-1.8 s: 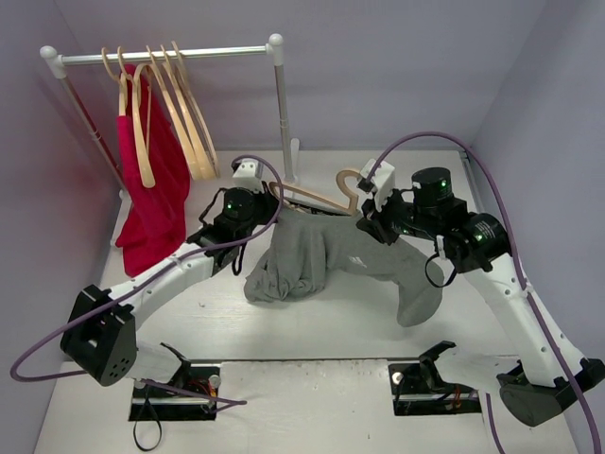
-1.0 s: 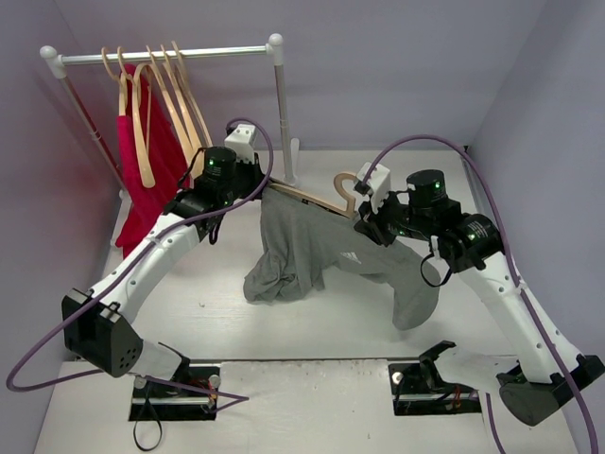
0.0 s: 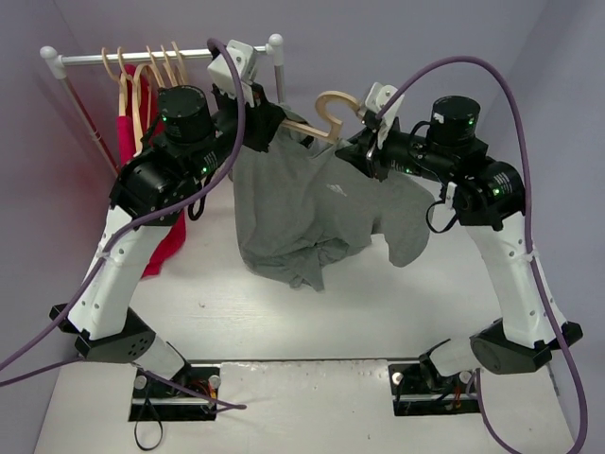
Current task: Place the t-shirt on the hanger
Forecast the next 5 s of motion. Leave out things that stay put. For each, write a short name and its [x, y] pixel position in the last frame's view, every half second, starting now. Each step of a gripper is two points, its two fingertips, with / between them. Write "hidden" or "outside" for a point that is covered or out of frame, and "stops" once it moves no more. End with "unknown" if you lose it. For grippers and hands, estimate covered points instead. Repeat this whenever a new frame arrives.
gray t-shirt: [314, 201] [330, 233] [330, 234] [329, 232] [326, 233] [324, 237] [323, 240] [322, 246] [321, 248] [318, 224] [300, 160]
wooden hanger: [327, 138] [325, 182] [335, 185] [336, 185] [333, 188] [329, 193] [328, 198] [328, 205] [327, 203] [324, 163] [293, 64]
robot's left gripper: [283, 110]/[287, 111] [312, 164]/[316, 166] [308, 166]/[322, 177] [289, 145]/[307, 167] [272, 146]/[283, 172] [280, 177]/[285, 201] [280, 187]/[282, 199] [282, 209]/[282, 213] [274, 220]/[274, 224] [280, 199]/[281, 203] [245, 110]/[249, 115]
robot's right gripper: [335, 152]/[338, 146] [334, 193]/[336, 188] [348, 194]/[350, 189] [347, 195]/[349, 190] [343, 198]/[345, 194] [339, 206]/[341, 201] [336, 210]/[337, 206] [337, 214]/[338, 210] [351, 226]/[360, 211] [359, 199]/[383, 170] [414, 116]/[460, 100]

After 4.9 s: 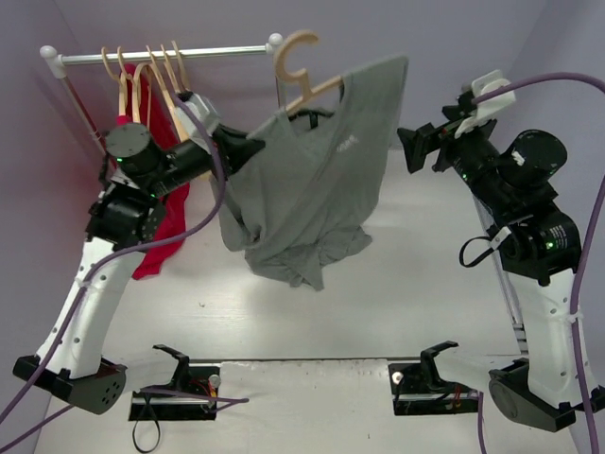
gray t-shirt: [307, 180] [279, 152] [258, 208] [256, 234] [257, 229] [260, 207] [270, 188] [272, 190] [271, 190] [266, 189] [255, 186]
wooden hanger: [311, 95] [255, 48] [237, 123] [229, 155] [206, 148] [212, 108] [227, 87] [238, 92] [232, 95] stops
bunch of spare wooden hangers: [184, 115] [184, 115] [184, 115] [184, 115] [182, 115] [175, 115] [171, 115] stops
robot's left gripper: [262, 139]/[265, 143] [212, 90]/[217, 94] [190, 180]/[195, 182] [213, 203]/[217, 204] [198, 184]/[203, 184] [206, 152]/[210, 152] [221, 126]/[226, 126] [233, 129]/[238, 129] [229, 130]/[234, 130] [199, 131]/[230, 132] [114, 217]/[154, 216]
robot's right gripper: [400, 129]/[442, 108] [416, 121]/[462, 111] [405, 152]/[446, 145] [394, 167]/[432, 162] [391, 174]/[428, 169] [390, 173]/[427, 168] [390, 178]/[427, 172] [391, 186]/[427, 179] [388, 189]/[424, 183] [390, 191]/[431, 185] [406, 196]/[451, 193]

